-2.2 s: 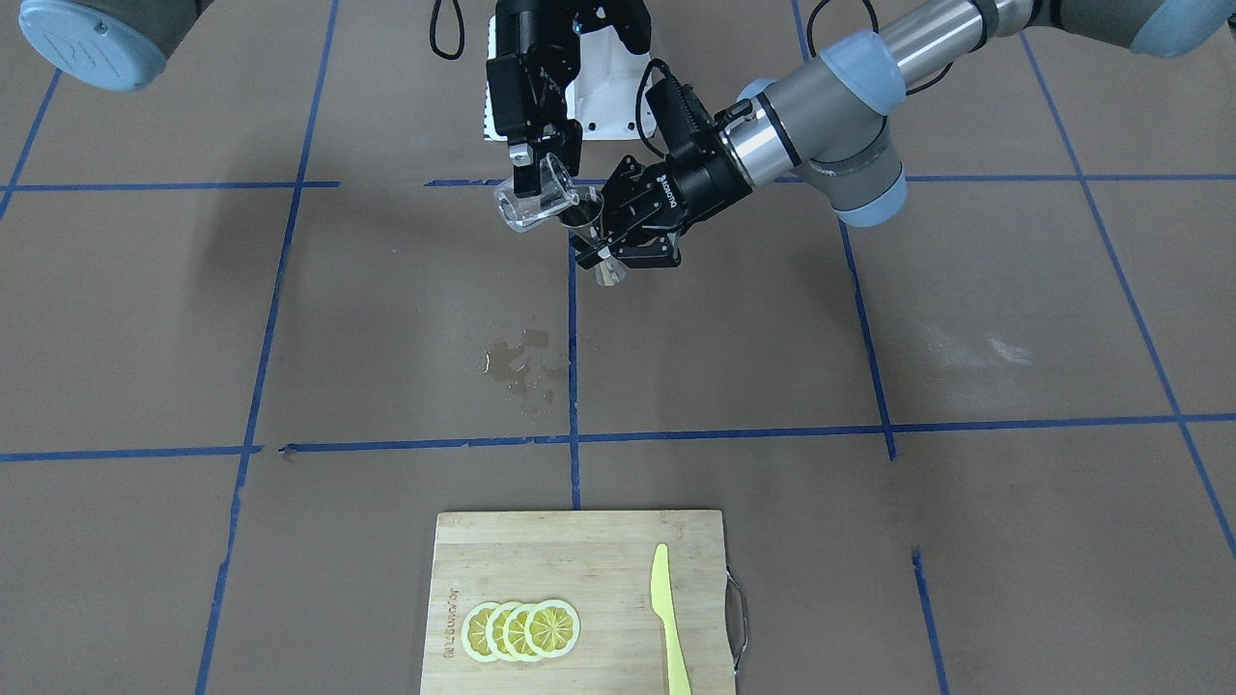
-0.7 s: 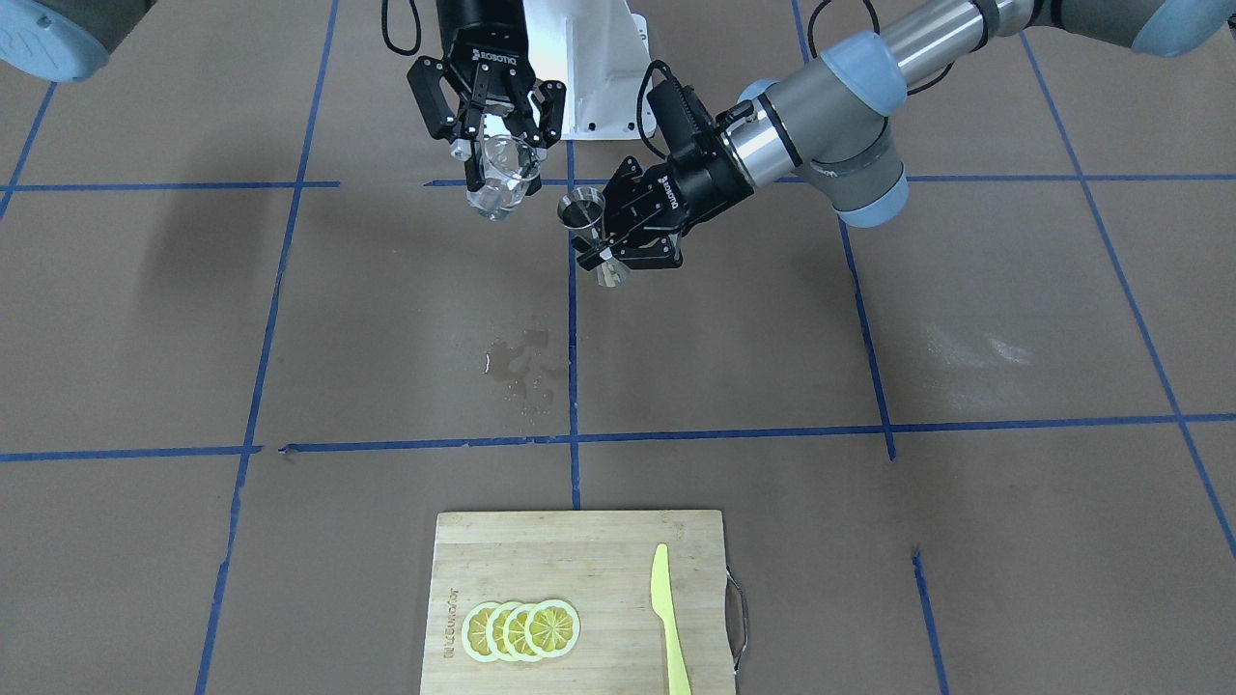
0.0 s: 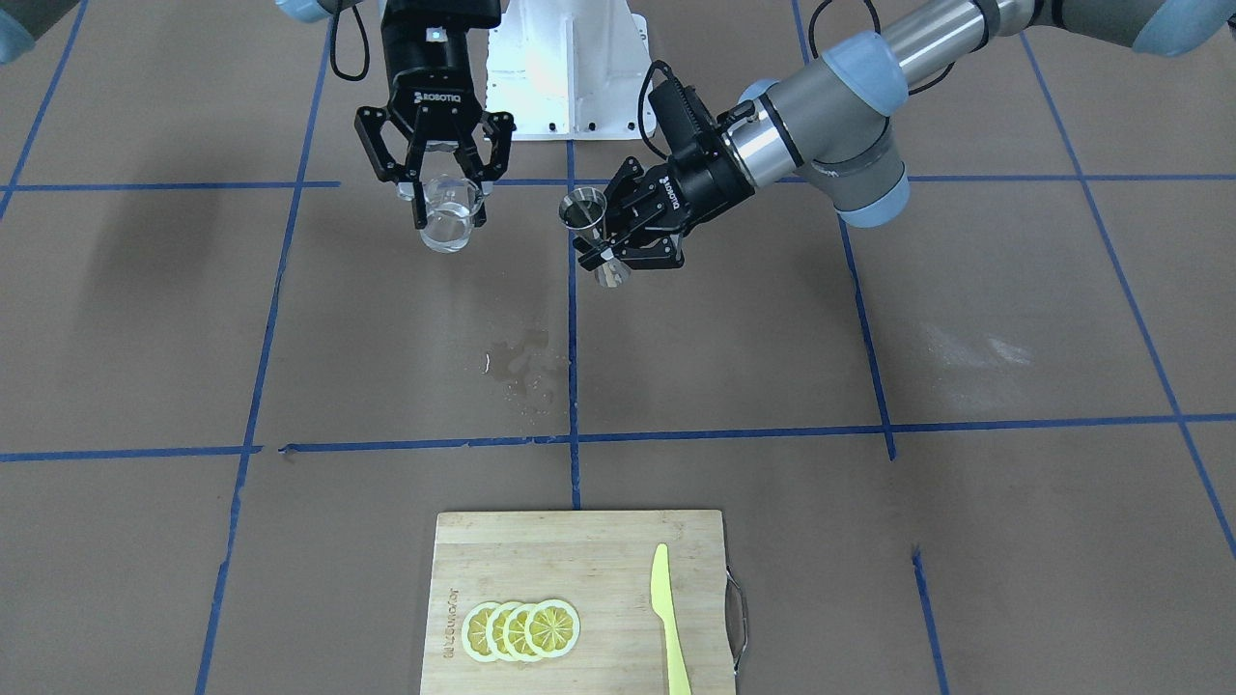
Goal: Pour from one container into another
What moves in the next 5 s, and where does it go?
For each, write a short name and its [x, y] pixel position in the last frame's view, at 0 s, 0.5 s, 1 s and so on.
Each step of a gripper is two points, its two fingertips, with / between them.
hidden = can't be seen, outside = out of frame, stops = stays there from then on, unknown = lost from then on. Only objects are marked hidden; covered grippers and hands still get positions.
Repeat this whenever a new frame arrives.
small clear glass cup: [446, 212] [359, 261] [272, 309] [227, 334] [225, 334] [232, 331] [239, 327] stops
robot's right gripper: [429, 244]/[378, 246] [332, 284]/[284, 288] [266, 336]/[224, 340] [241, 343]/[199, 347] [244, 342]/[202, 346] [252, 338]/[211, 342] [257, 334]/[217, 338] [260, 333]/[220, 337] [262, 332]/[218, 337] [275, 324]/[205, 331] [281, 315]/[205, 324]

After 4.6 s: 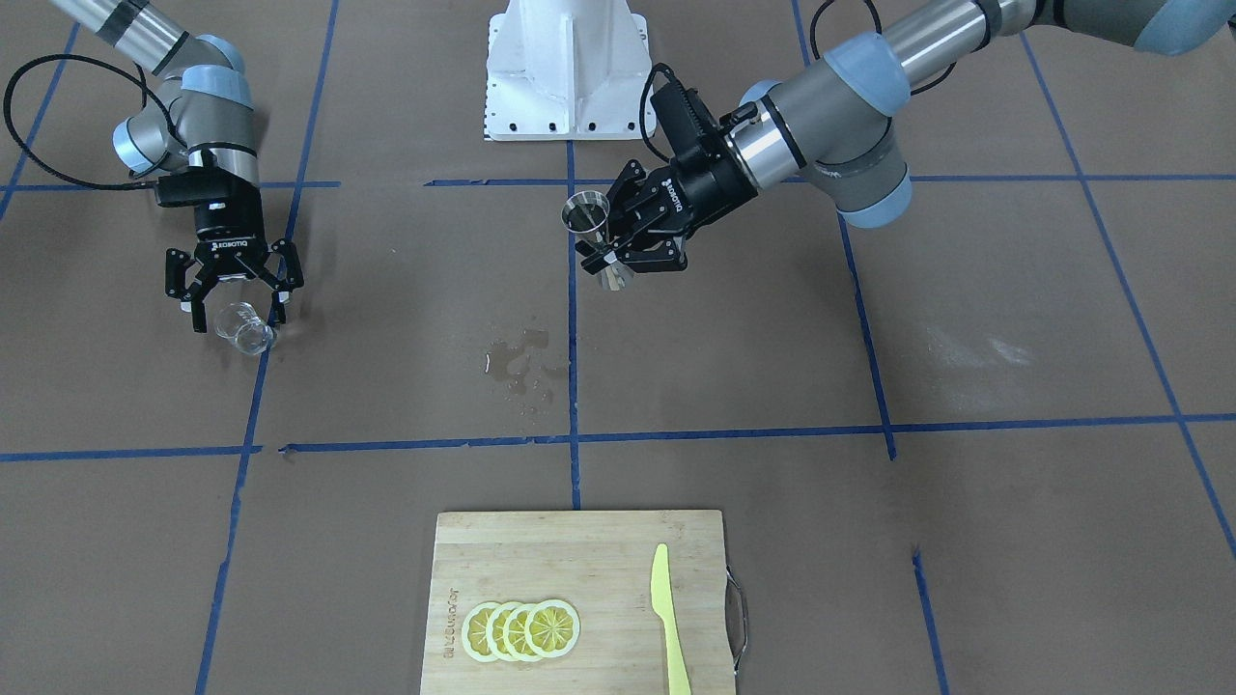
steel double-cone jigger: [601, 239] [601, 239] [601, 239] [601, 239] [601, 240] [601, 241] [604, 243] [674, 244] [754, 245] [824, 254] [888, 268]
robot's left gripper: [587, 267]/[582, 253] [588, 268]/[583, 253] [588, 268]/[583, 253] [588, 268]/[583, 253] [588, 269]/[583, 254] [589, 270]/[584, 256] [591, 271]/[586, 258] [632, 278]/[625, 264] [752, 280]/[741, 267] [861, 285]/[843, 272] [916, 315]/[896, 308]
robot's right gripper: [276, 323]/[204, 331] [283, 312]/[206, 321] [267, 303]/[185, 316] [199, 340]/[105, 351] [60, 373]/outside outside outside outside stops

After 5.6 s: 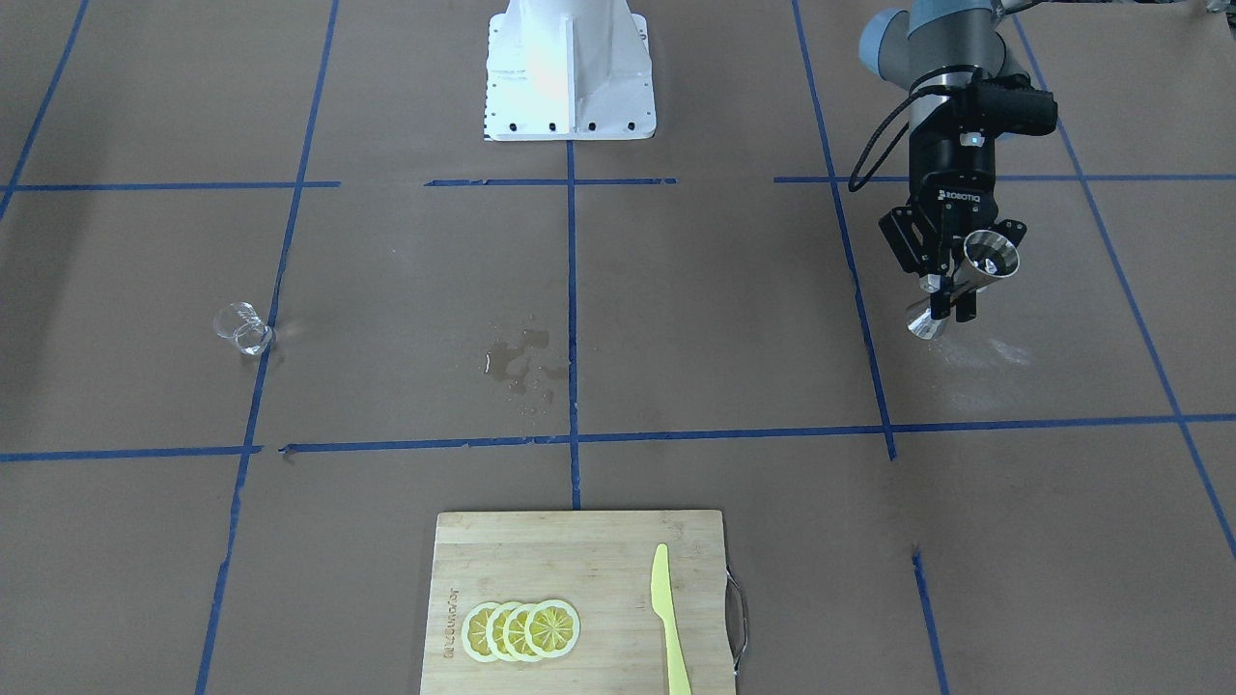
steel double-cone jigger: [962, 284] [969, 291] [976, 299] [978, 296] [973, 283] [949, 280] [926, 276] [907, 273] [899, 270] stops
robot's left gripper: [966, 322]/[946, 319] [989, 341]/[971, 341] [980, 339]/[964, 339] [991, 325]/[975, 326] [974, 312]/[959, 313] [948, 307]/[933, 308] [931, 303]/[916, 304] [910, 296]/[896, 296] [899, 291]/[885, 291] stops

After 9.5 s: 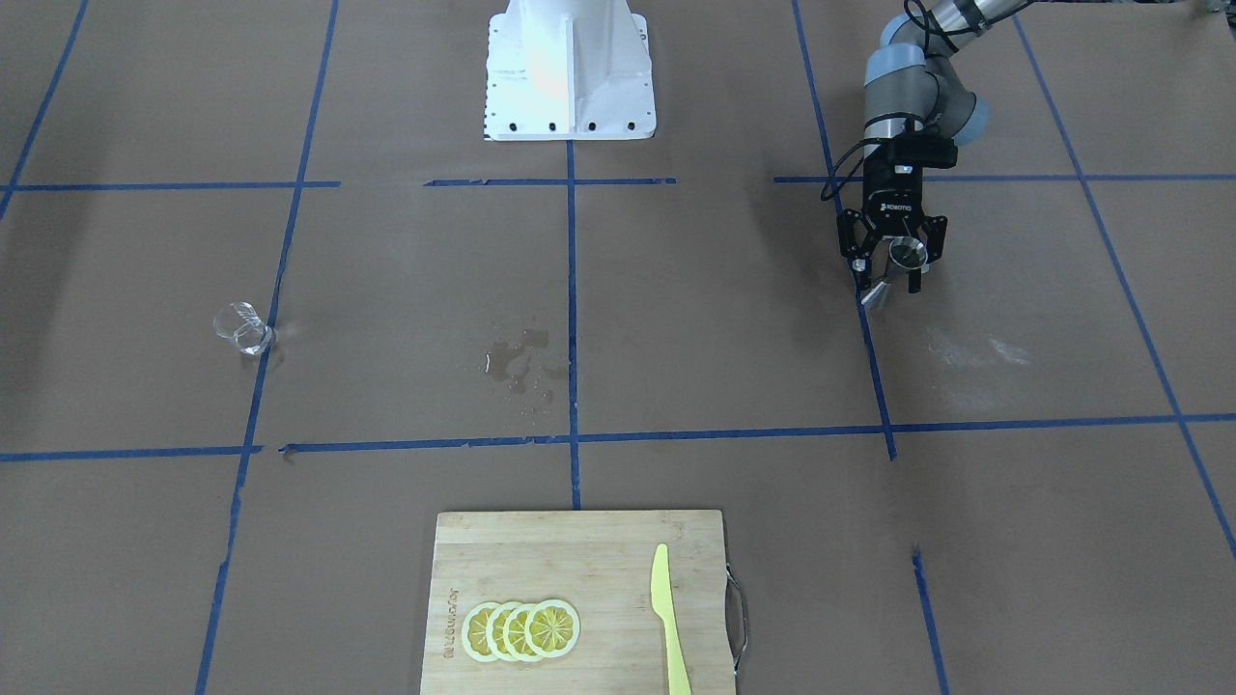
robot's left gripper: [912, 292]/[866, 289] [921, 285]/[859, 279] [932, 275]/[868, 267] [933, 259]/[867, 247] [939, 246]/[866, 229] [992, 284]/[908, 262] [1144, 348]/[1046, 319] outside outside outside outside

